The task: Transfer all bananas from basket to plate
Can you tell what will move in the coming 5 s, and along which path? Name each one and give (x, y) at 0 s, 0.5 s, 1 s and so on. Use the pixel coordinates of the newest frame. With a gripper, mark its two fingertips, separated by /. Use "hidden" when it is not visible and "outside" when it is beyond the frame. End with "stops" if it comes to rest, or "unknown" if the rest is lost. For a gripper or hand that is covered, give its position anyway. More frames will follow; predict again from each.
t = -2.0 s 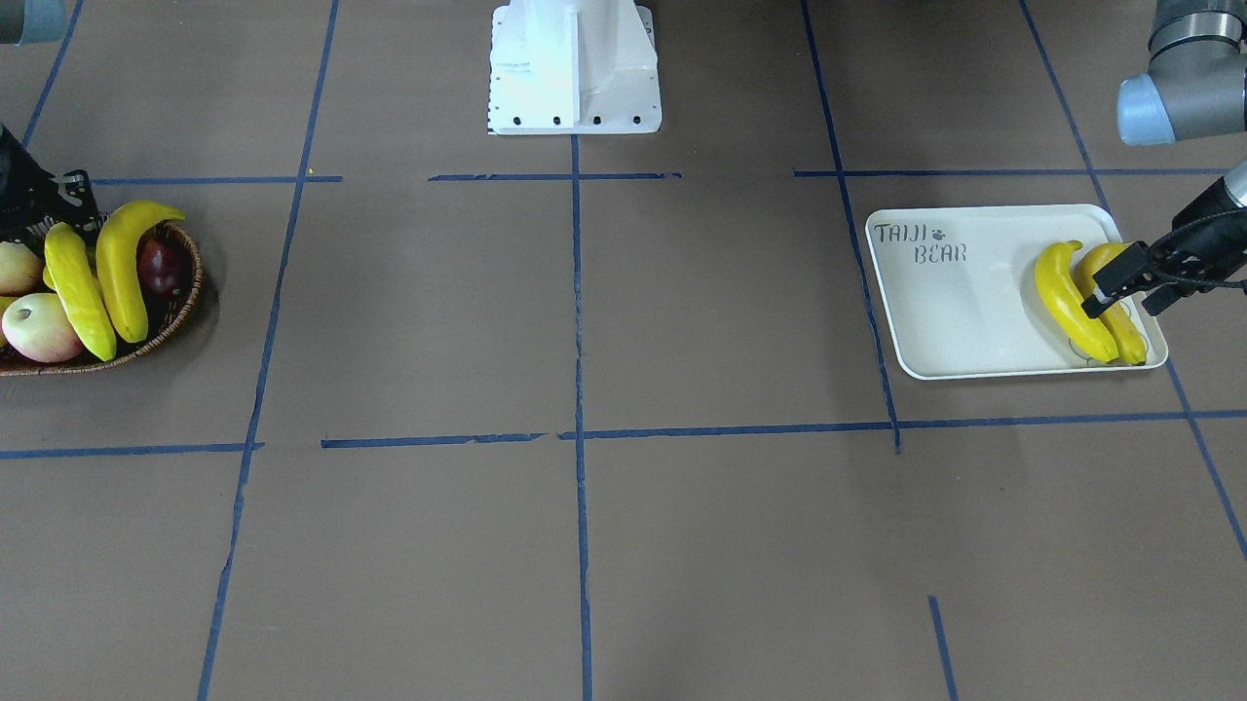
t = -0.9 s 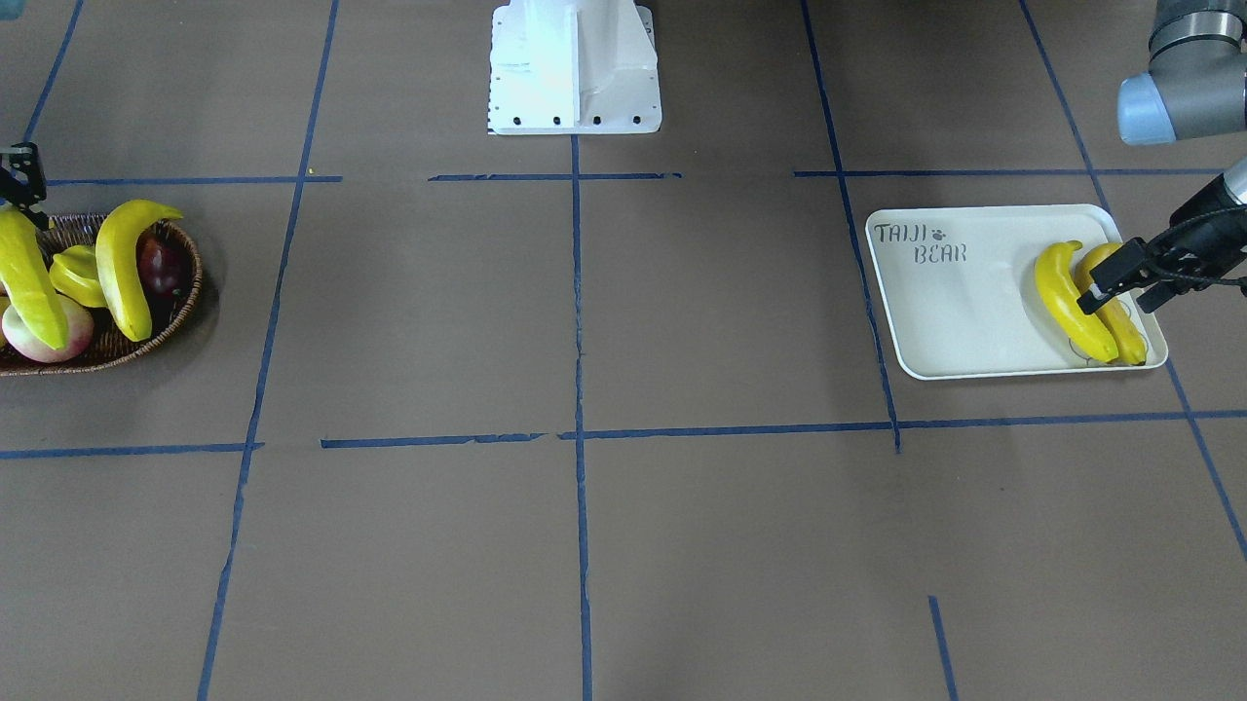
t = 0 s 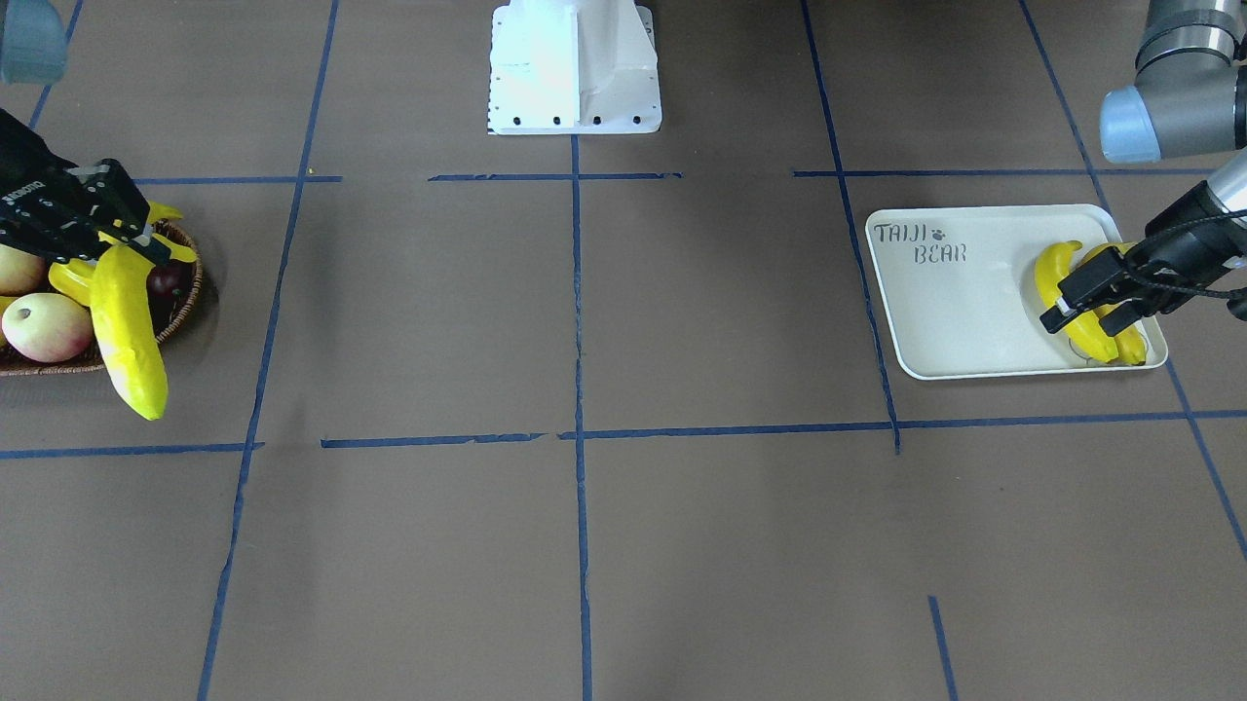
yellow banana: (127, 327) (261, 305) (396, 282) (516, 262) (533, 257) (546, 251) (551, 247) (555, 243) (571, 246) (629, 273) (687, 300)
robot's left gripper: (1102, 331)/(1047, 328) (963, 333)/(907, 324) (809, 308)/(750, 302) (693, 286)/(633, 287) (614, 263)/(553, 265) (582, 261)/(519, 266) (567, 261)/(510, 265) (549, 268)/(523, 271) (550, 267)/(524, 269) (565, 274)/(540, 277) (700, 336)/(680, 344)
robot's right gripper: (161, 260)/(134, 273) (343, 236)/(317, 250) (473, 211)/(446, 227) (538, 200)/(513, 217) (557, 194)/(532, 211) (563, 188)/(537, 205) (570, 181)/(545, 198) (571, 180)/(546, 198) (580, 171)/(528, 206) (580, 165)/(516, 209) (562, 187)/(494, 224)

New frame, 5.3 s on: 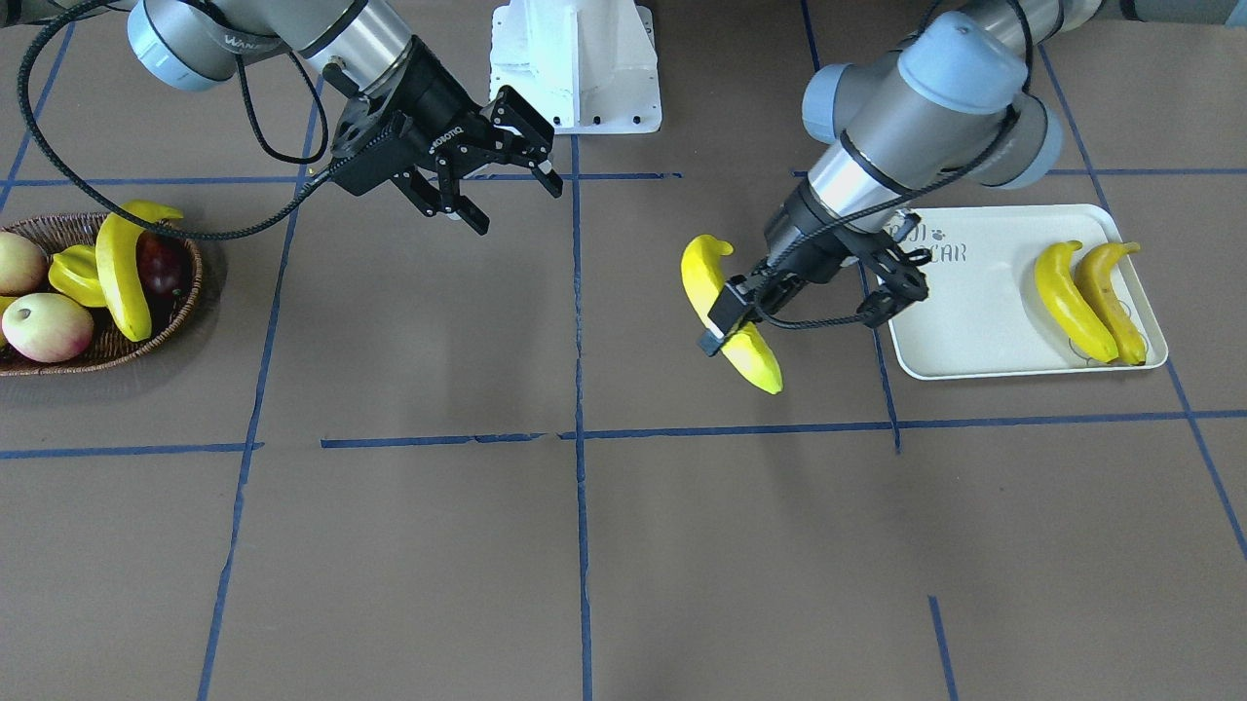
yellow banana: (725, 317) (862, 314) (999, 311) (1041, 312) stops
robot's left gripper: (833, 361)/(816, 371) (965, 350)/(951, 365) (1027, 326)/(1012, 340) (1053, 333)/(1037, 346) (1064, 327)/(1032, 350) (1075, 302)/(1033, 325) (1029, 291)/(982, 303) (1012, 296)/(962, 305) stops
robot's right gripper: (527, 227)/(456, 251) (472, 268)/(394, 282) (459, 271)/(381, 284) (460, 271)/(382, 284) (456, 272)/(378, 285) (422, 274)/(341, 283) (306, 245)/(223, 255) (204, 217)/(126, 228) (163, 228)/(97, 238) (148, 226)/(84, 233) (153, 241)/(90, 246)

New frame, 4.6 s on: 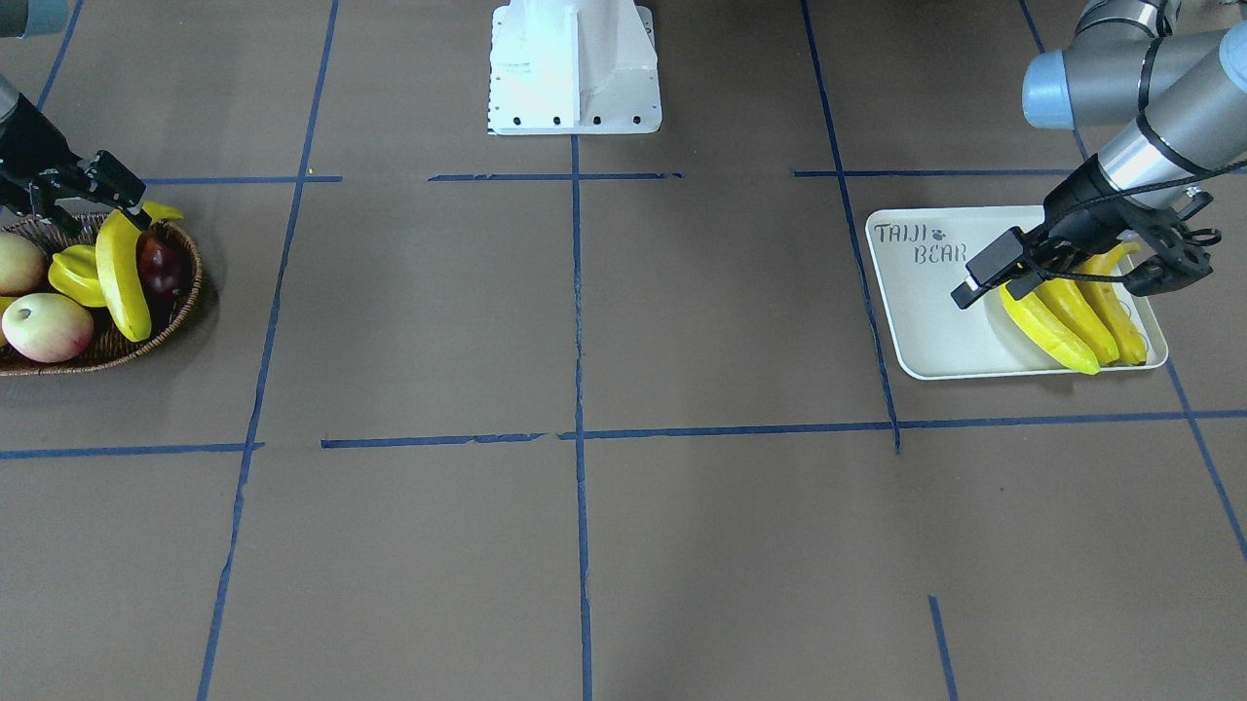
curved yellow banana: (123, 267) (123, 267) (125, 267) (136, 267) (146, 267) (288, 289) (426, 295) (528, 279) (571, 257) (579, 247) (581, 247)
robot's left gripper: (1008, 297)/(958, 304) (1007, 297)/(957, 304) (1006, 297)/(956, 304) (1006, 297)/(955, 305) (991, 302)/(940, 307) (908, 305)/(852, 304) (781, 275)/(719, 265) (701, 266)/(639, 267) (639, 275)/(575, 283) (617, 284)/(554, 296) (598, 283)/(545, 292)
robot's right gripper: (147, 227)/(82, 234) (155, 242)/(93, 248) (151, 247)/(124, 250) (147, 229)/(119, 233) (171, 242)/(145, 250) (297, 273)/(273, 284) (470, 267)/(446, 280) (558, 247)/(533, 262) (589, 224)/(565, 239) (594, 216)/(570, 232) (595, 214)/(571, 230)

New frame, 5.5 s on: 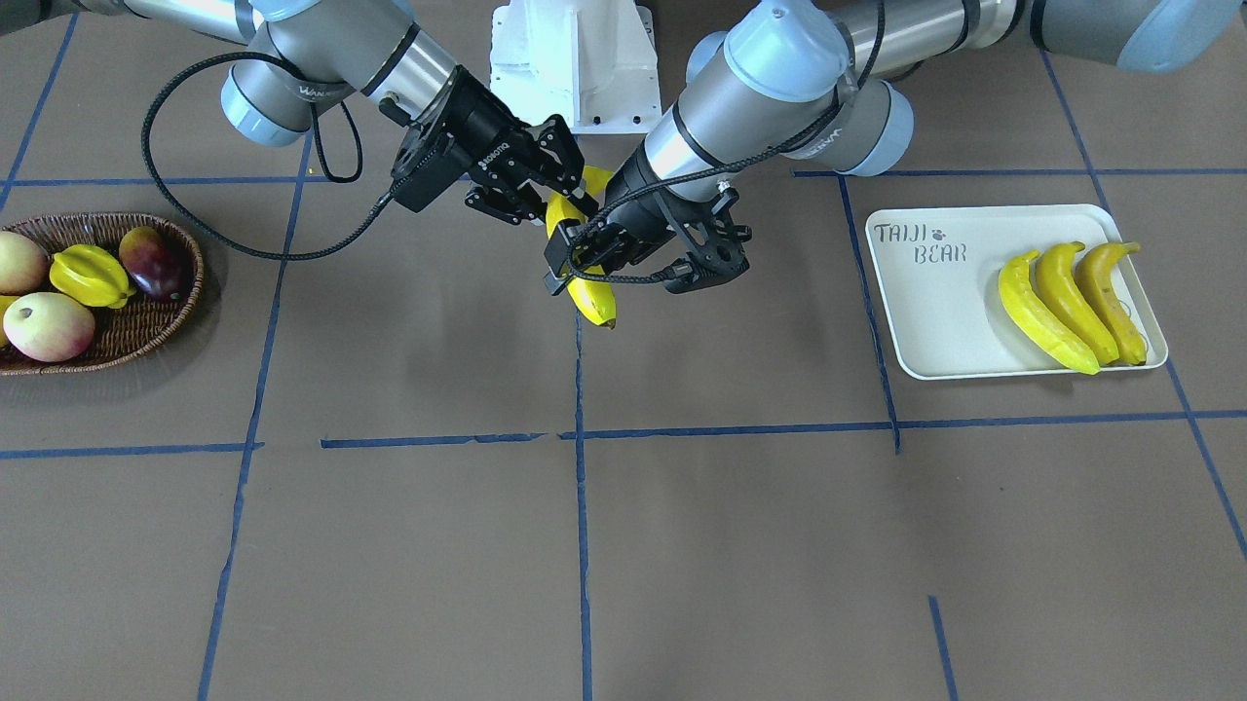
curved yellow banana: (583, 247) (585, 247) (618, 266) (682, 296) (808, 299) (934, 301) (968, 306) (983, 311) (994, 315) stops
robot's left gripper: (589, 282)/(546, 289) (576, 282)/(554, 285) (583, 286)/(561, 290) (690, 339)/(672, 346) (859, 368)/(846, 380) (966, 334)/(955, 347) (993, 326)/(981, 339) (1018, 334)/(1001, 352) (1083, 324)/(1042, 358) (1195, 319)/(1136, 332) outside
robot's right gripper: (595, 214)/(571, 231) (593, 218)/(568, 235) (602, 201)/(545, 240) (563, 239)/(500, 267) (478, 300)/(405, 310) (378, 326)/(298, 335) (364, 329)/(284, 338) (366, 327)/(286, 337) (360, 329)/(279, 338) (233, 348)/(148, 358) (4, 336)/outside

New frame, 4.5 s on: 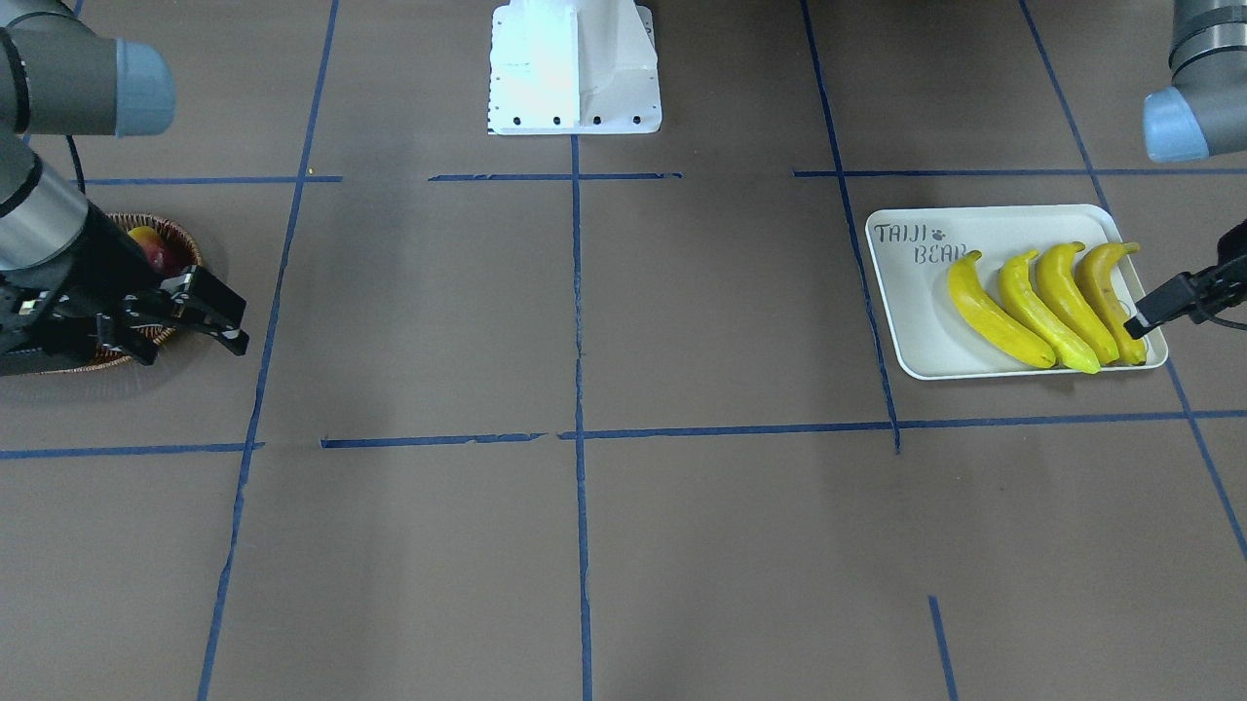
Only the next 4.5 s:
robot's left gripper: (1182, 320)/(1125, 335) outside/(1245, 286) outside outside outside outside stops
robot's right gripper: (248, 347)/(165, 356) (22, 339)/outside outside outside outside outside stops

